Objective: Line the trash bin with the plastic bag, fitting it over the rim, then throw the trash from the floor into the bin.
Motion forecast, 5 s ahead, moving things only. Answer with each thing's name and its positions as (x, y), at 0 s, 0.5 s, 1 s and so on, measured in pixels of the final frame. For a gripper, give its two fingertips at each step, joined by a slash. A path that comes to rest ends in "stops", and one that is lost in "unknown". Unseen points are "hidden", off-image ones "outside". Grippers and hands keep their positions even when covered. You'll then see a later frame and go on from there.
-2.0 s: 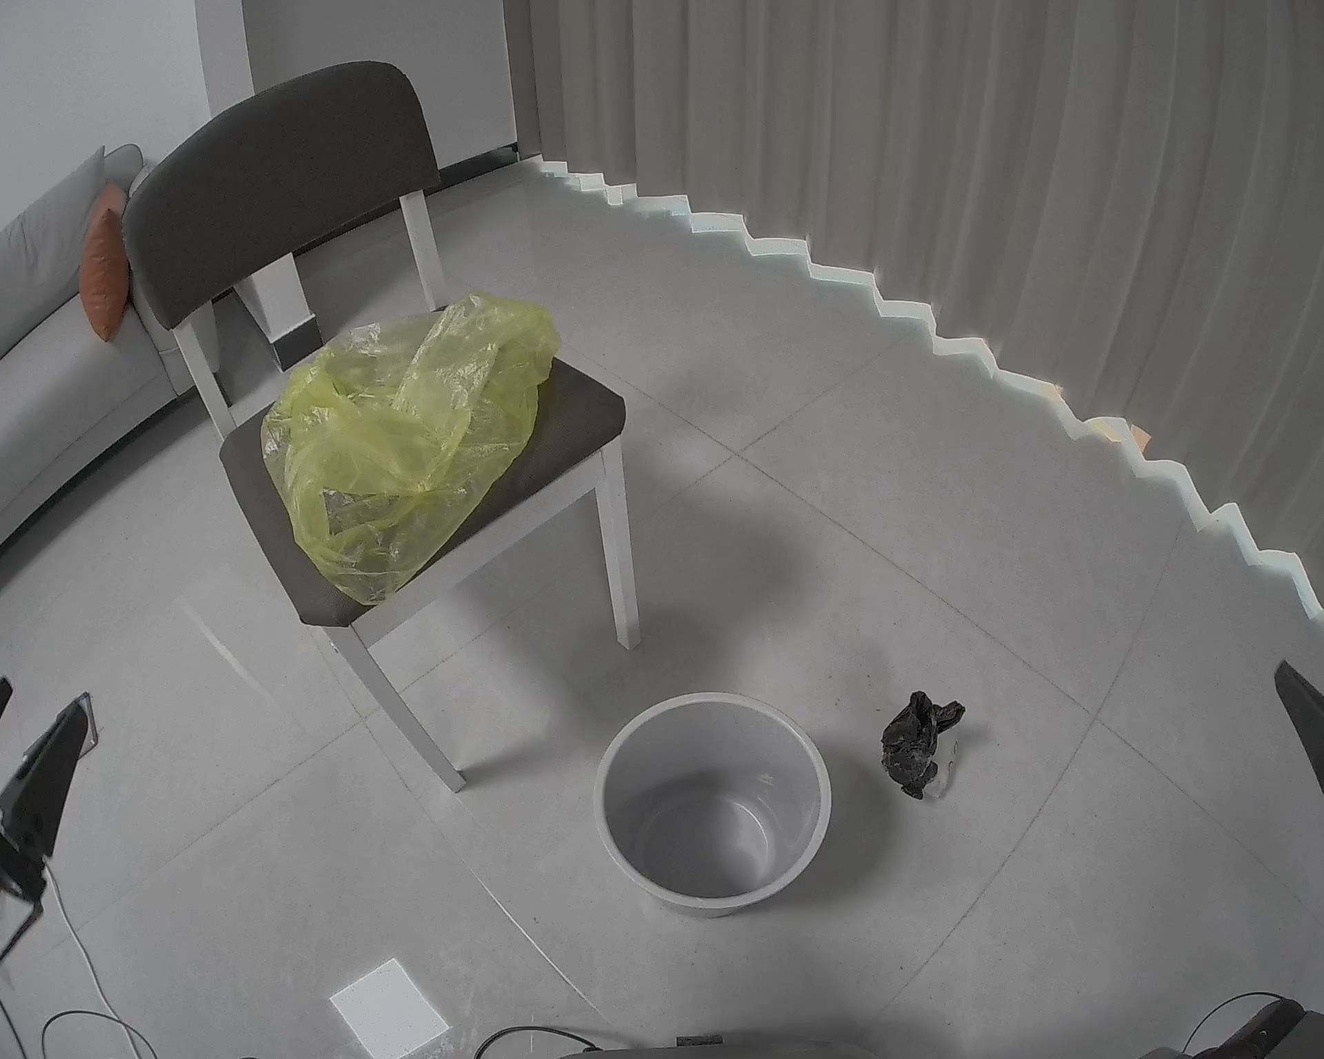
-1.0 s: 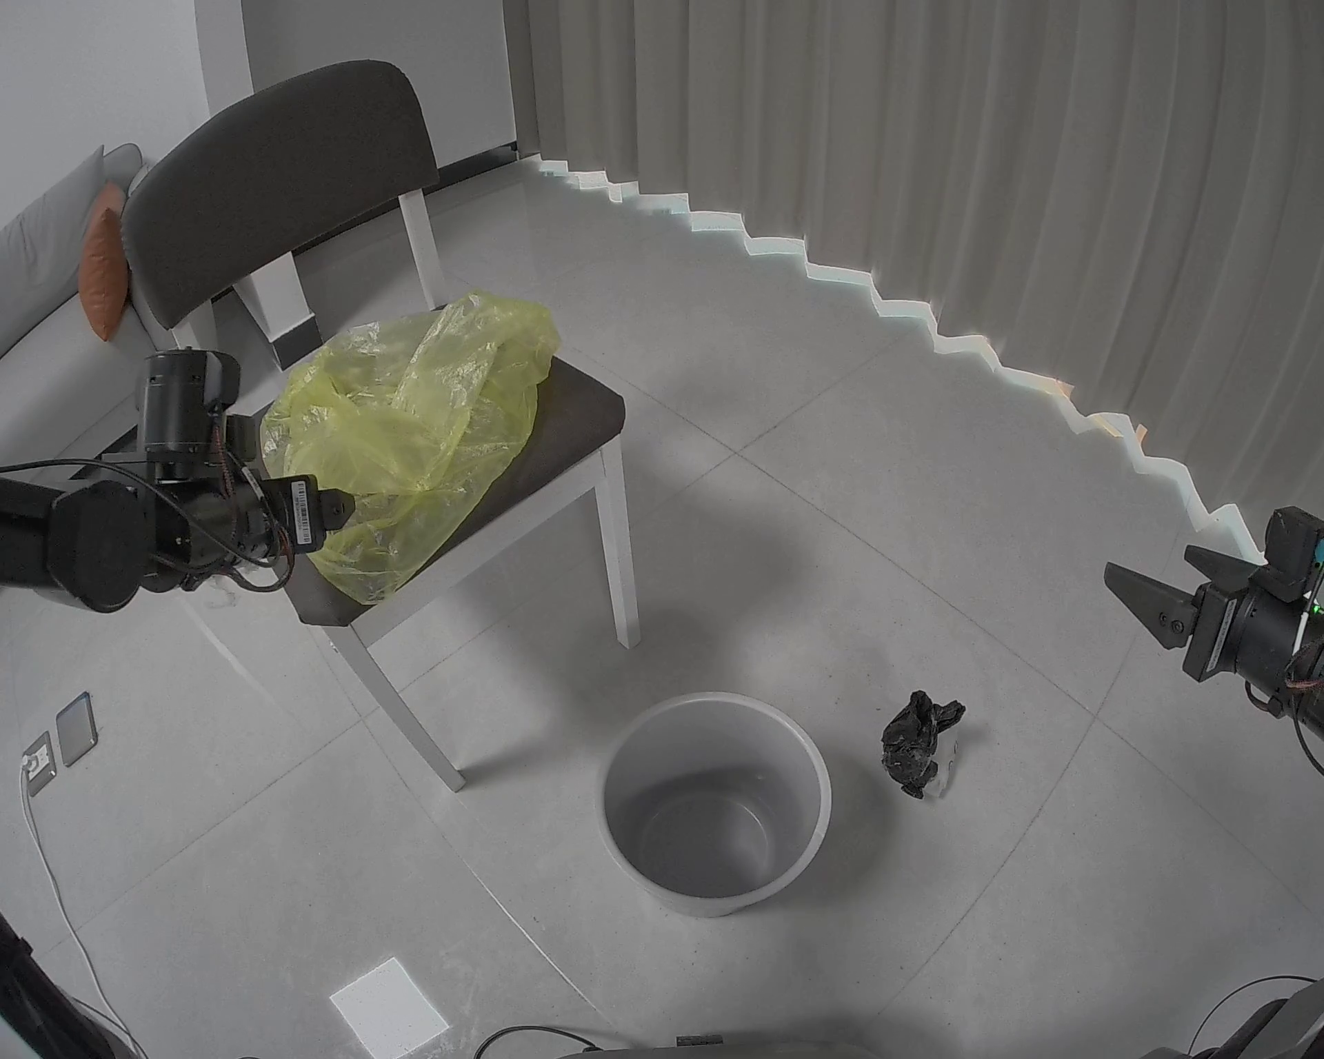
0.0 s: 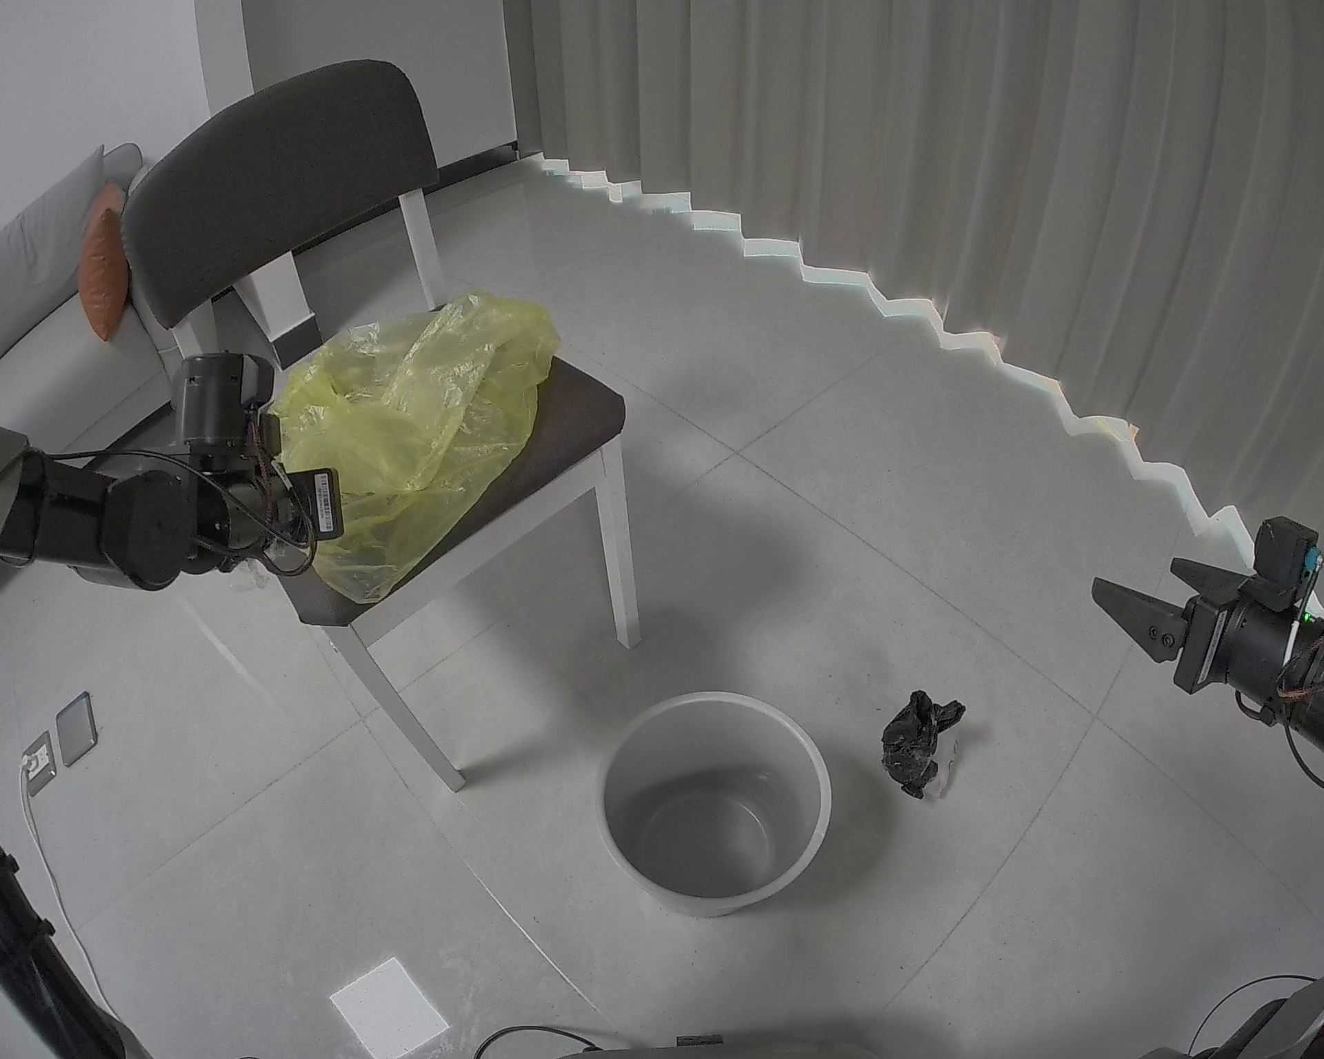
yellow plastic bag: (406, 434) (392, 368) (435, 385) (542, 463) (628, 531) (652, 567) (647, 587) (662, 605) (681, 616) (703, 604) (728, 651)
robot's left gripper: (314, 509)/(319, 509) (317, 366)/(322, 368) (407, 301)/(412, 306) (461, 409)/(466, 417) (521, 495)/(526, 505) (548, 509)/(553, 520) (552, 484)/(557, 495) (547, 448)/(552, 458) (551, 452)/(557, 462) (537, 368)/(546, 372) (603, 555)/(612, 556)
robot's right gripper: (1099, 584)/(1173, 568) (1101, 585)/(1171, 562) (1105, 569)/(1165, 537) (1073, 484)/(1132, 463) (990, 359)/(1058, 369) (857, 483)/(935, 479) (828, 618)/(905, 599) (804, 683)/(877, 664) (878, 669)/(881, 668) (897, 675)/(900, 674) (915, 723)/(918, 721)

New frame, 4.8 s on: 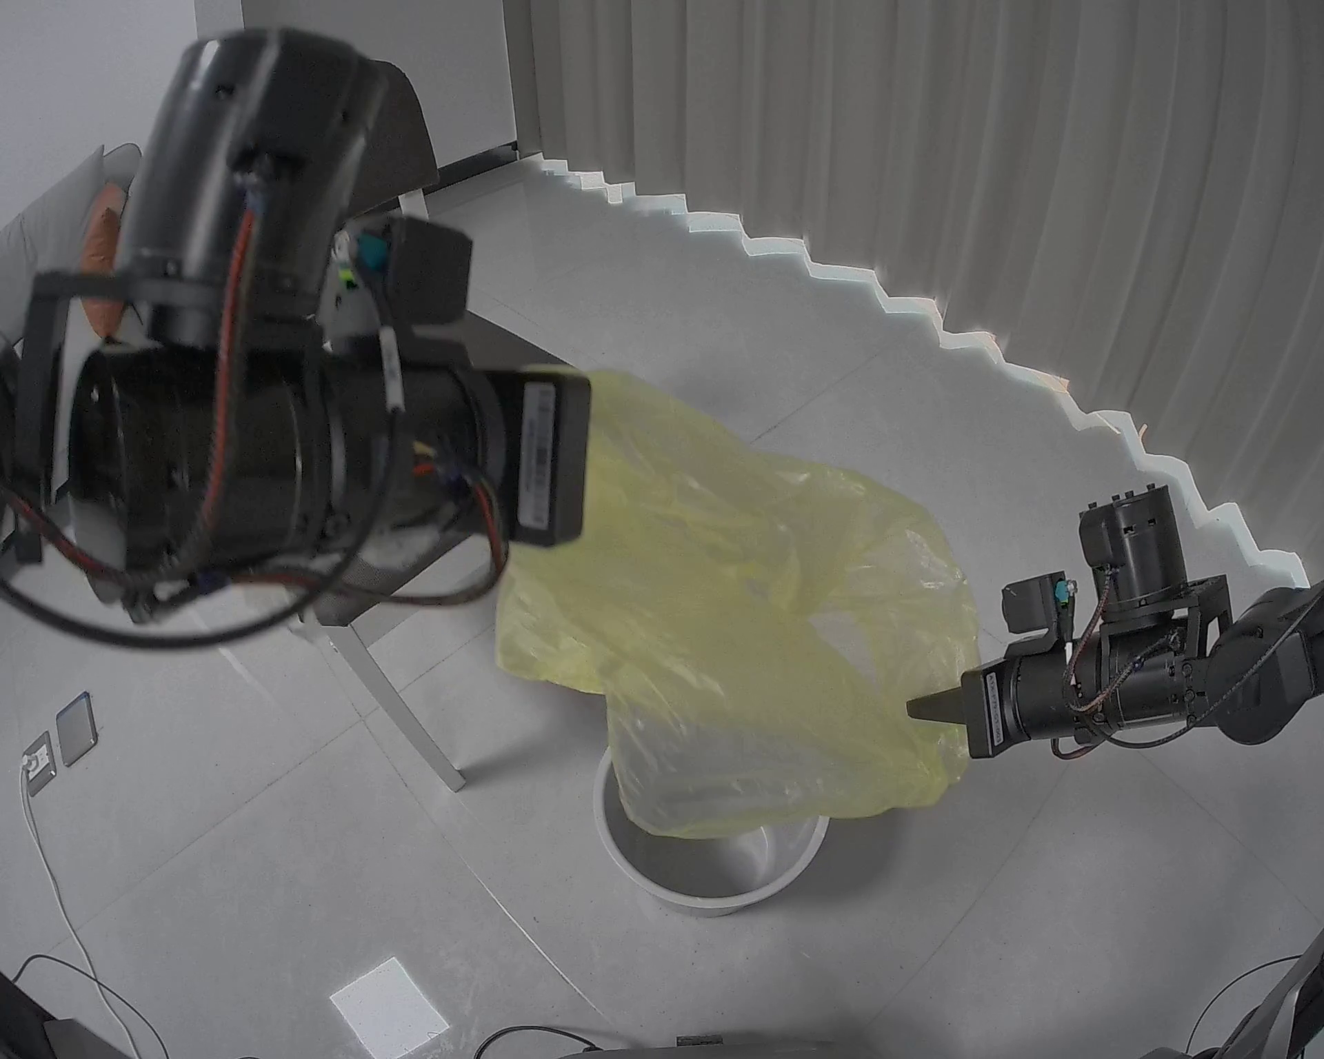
yellow plastic bag: (724, 616) (733, 703) (737, 774) (718, 789) (713, 807) (712, 820) (711, 815) (708, 816) (707, 815) (712, 803) (715, 794)
robot's left gripper: (575, 455)/(584, 456) (609, 640)/(617, 641) (608, 710)/(614, 710) (586, 737)/(591, 736) (601, 774)/(606, 773) (596, 790)/(600, 789) (597, 774)/(608, 773) (544, 777)/(637, 771) (531, 743)/(627, 735) (526, 729)/(623, 721) (528, 719)/(625, 710)
robot's right gripper: (912, 709)/(916, 708) (907, 741)/(910, 739) (866, 787)/(870, 785) (816, 792)/(819, 791) (806, 801)/(810, 800) (814, 810)/(831, 804) (800, 767)/(871, 745) (783, 725)/(841, 708) (808, 728)/(811, 727) (818, 667)/(822, 666) (843, 671)/(856, 667)

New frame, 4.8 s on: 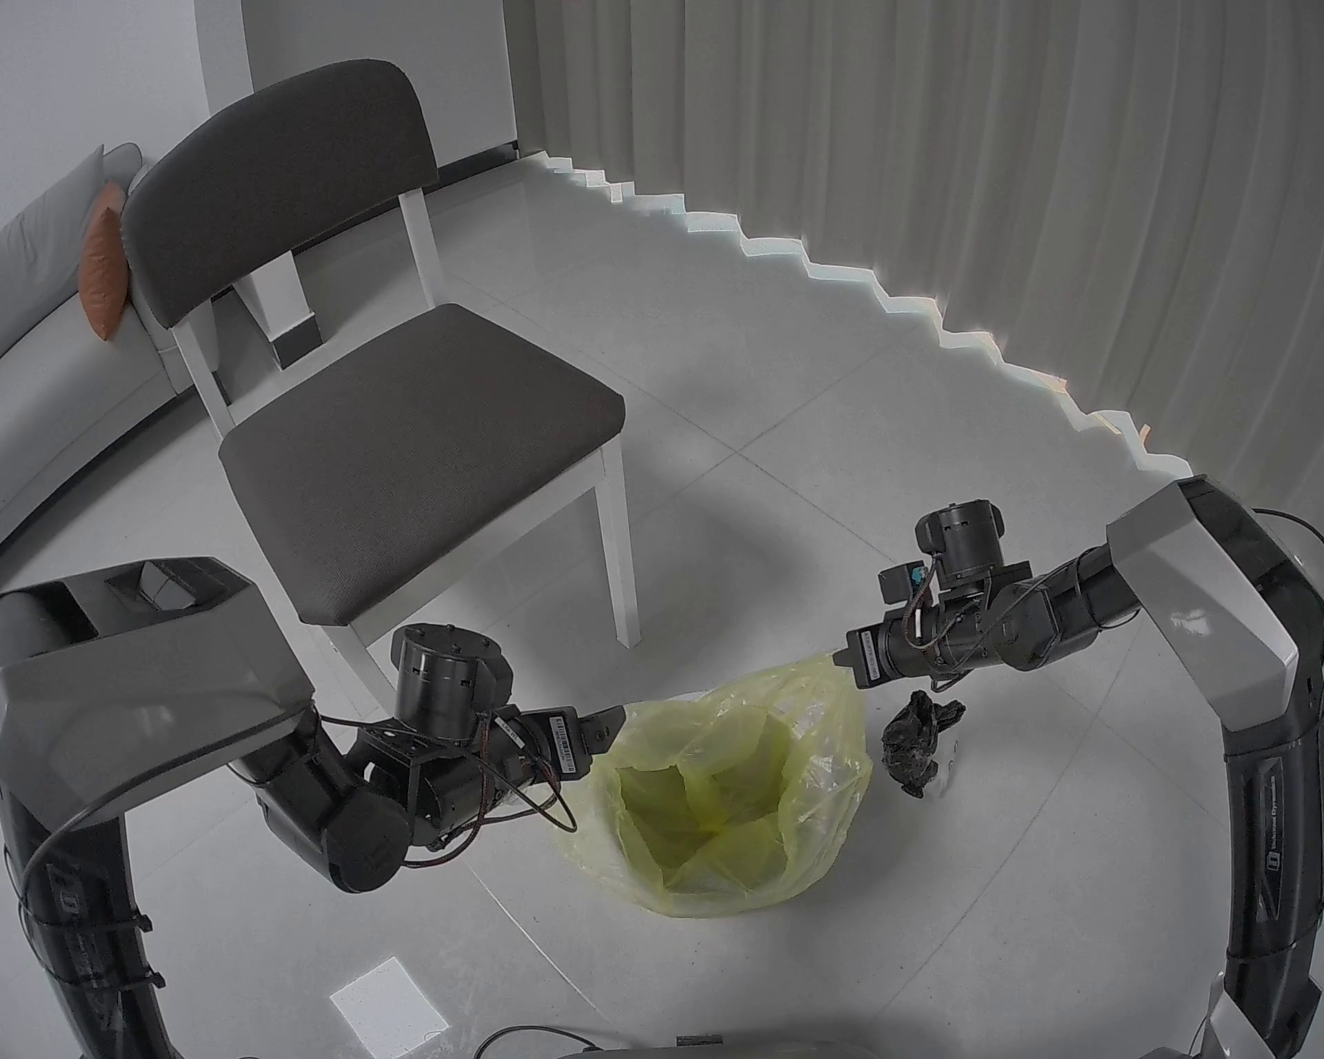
robot's left gripper: (523, 729)/(620, 720) (539, 700)/(638, 702) (560, 706)/(647, 752) (592, 700)/(671, 752) (637, 712)/(640, 714) (621, 650)/(625, 652) (642, 643)/(646, 644) (607, 646)/(687, 671) (572, 664)/(659, 685) (536, 675)/(625, 695) (522, 701)/(611, 721)
robot's right gripper: (835, 660)/(838, 660) (825, 707)/(891, 683) (848, 710)/(916, 685) (877, 706)/(946, 682) (898, 704)/(966, 682) (911, 689)/(979, 669) (924, 687)/(989, 670) (942, 693)/(1004, 681) (909, 729)/(972, 714) (827, 738)/(897, 716) (820, 738)/(852, 727)

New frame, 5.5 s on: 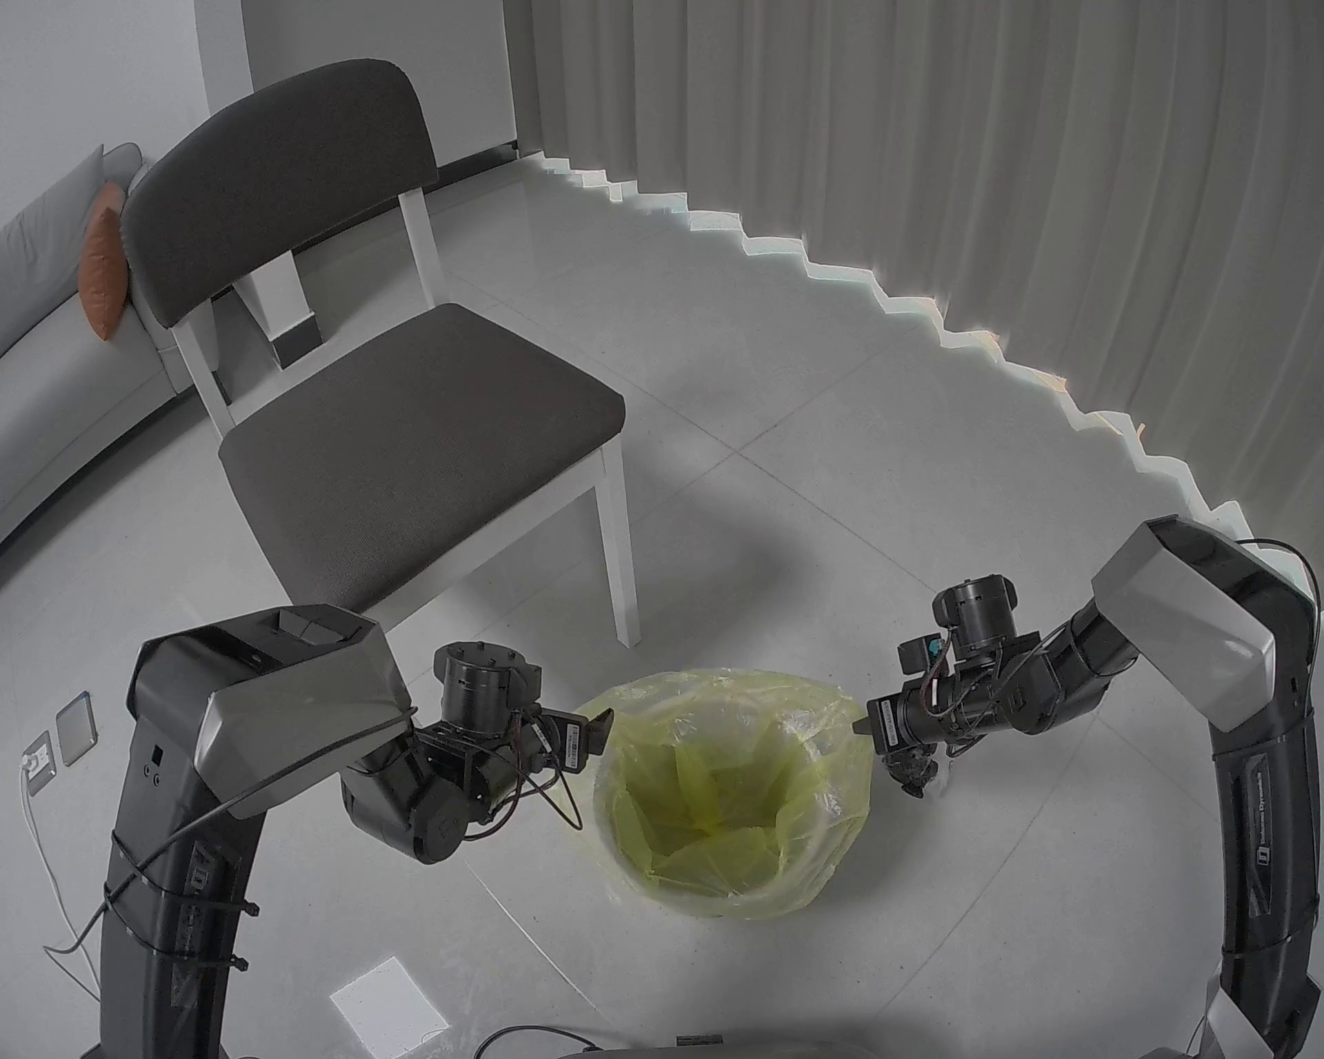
yellow plastic bag: (720, 790) (712, 800) (703, 809) (695, 819) (701, 809) (705, 801) (700, 806) (684, 813) stops
gray trash bin: (712, 803) (705, 807) (699, 811) (693, 815) (693, 811) (693, 809) (689, 812) (677, 818) stops
robot's left gripper: (521, 700)/(609, 720) (523, 714)/(607, 734) (513, 720)/(598, 740) (514, 717)/(600, 737) (508, 714)/(595, 734) (508, 707)/(597, 727) (503, 715)/(591, 736) (499, 718)/(587, 738) (496, 719)/(584, 739) stops
robot's right gripper: (858, 728)/(861, 727) (849, 740)/(852, 739) (835, 768)/(838, 766) (825, 781)/(889, 748) (888, 721)/(951, 697) (897, 731)/(959, 706) (823, 773)/(886, 737) (802, 804)/(866, 763) (851, 732)/(915, 700) (877, 649)/(942, 629) (900, 753)/(961, 736)

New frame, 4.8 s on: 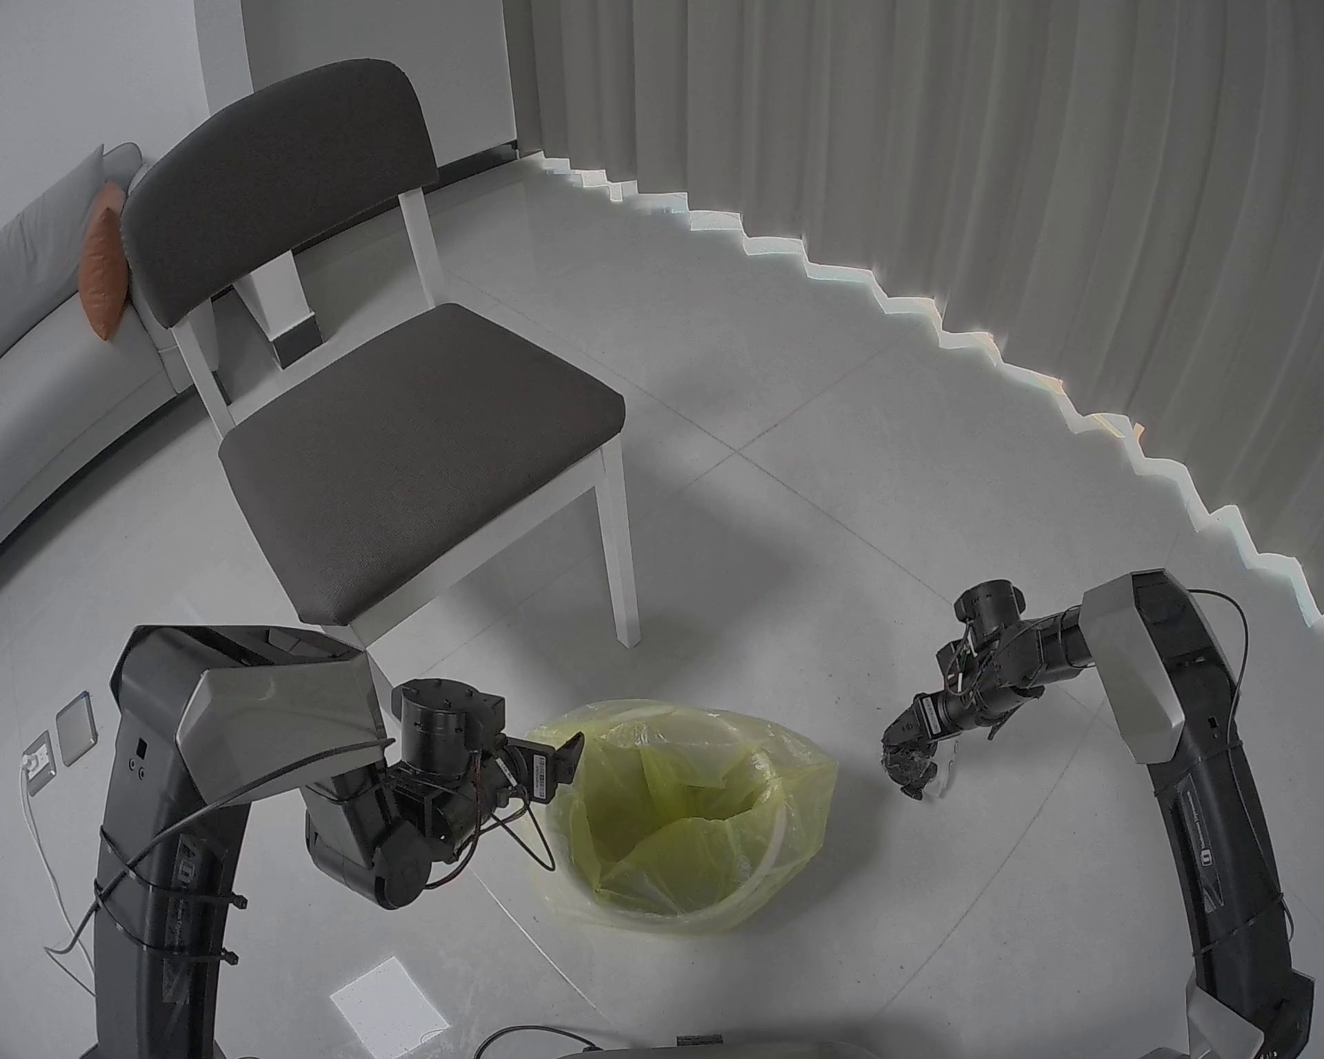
crumpled black trash: (918, 745) (918, 747) (912, 740) (850, 647) (776, 638) (684, 756) (629, 787) (644, 744) (635, 781) (636, 802) (645, 811)
robot's left gripper: (492, 723)/(580, 743) (488, 730)/(576, 750) (489, 727)/(578, 747) (479, 703)/(571, 724) (416, 711)/(512, 733) (390, 703)/(487, 723) (385, 717)/(479, 736) (381, 717)/(475, 736) (377, 734)/(471, 753) stops
robot's right gripper: (898, 738)/(959, 720) (898, 757)/(958, 740) (925, 737)/(928, 736) (923, 602)/(926, 601) (780, 624)/(785, 621) (680, 765)/(684, 760) (642, 794)/(646, 790) (665, 714)/(669, 710) (652, 795)/(656, 791) (642, 775)/(646, 772) (690, 839)/(694, 835)

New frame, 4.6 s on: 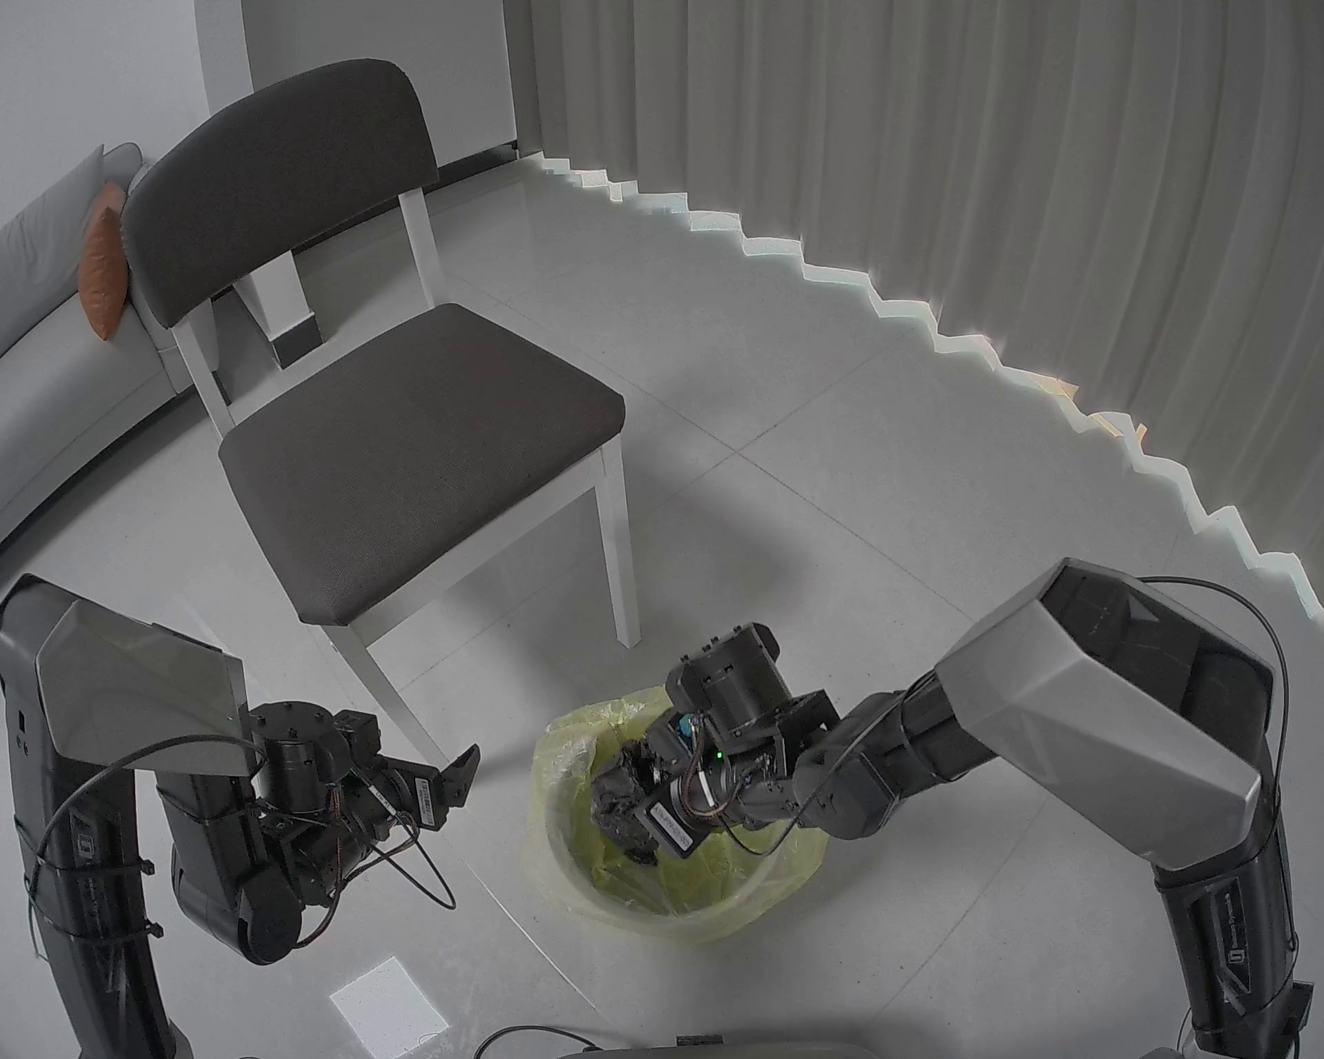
crumpled black trash: (637, 805) (647, 813) (656, 821) (641, 859) stops
robot's left gripper: (382, 737)/(476, 757) (383, 742)/(477, 762) (384, 743)/(479, 763) (425, 756)/(520, 782) (460, 766)/(552, 792) (451, 770)/(542, 795) (449, 757)/(540, 781) (470, 734)/(558, 755) (482, 730)/(564, 749) (489, 718)/(572, 737) (453, 659)/(548, 676)
robot's right gripper: (650, 797)/(654, 793) (694, 833)/(698, 828) (664, 818)/(669, 814) (638, 826)/(709, 758) (769, 768)/(841, 714) (808, 782)/(872, 729) (783, 751)/(845, 702) (776, 759)/(838, 711) (807, 725)/(873, 676) (829, 700)/(898, 649) (898, 604)/(975, 560)

